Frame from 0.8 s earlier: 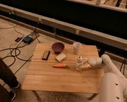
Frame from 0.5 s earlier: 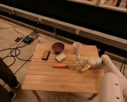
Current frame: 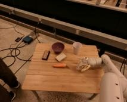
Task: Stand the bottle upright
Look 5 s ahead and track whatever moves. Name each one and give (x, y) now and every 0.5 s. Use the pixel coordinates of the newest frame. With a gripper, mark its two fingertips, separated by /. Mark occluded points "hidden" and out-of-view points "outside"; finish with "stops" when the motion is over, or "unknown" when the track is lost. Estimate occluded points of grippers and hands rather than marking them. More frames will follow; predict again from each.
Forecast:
patterned white bottle: (82, 64) (80, 62) (80, 63) (81, 64) (80, 63) stops
robot's right gripper: (77, 60)/(81, 72) (77, 60)/(81, 71) (77, 60)/(81, 71) (78, 60)/(82, 71) (82, 59)/(85, 71) (86, 60)/(89, 71) (89, 59)/(92, 71) stops

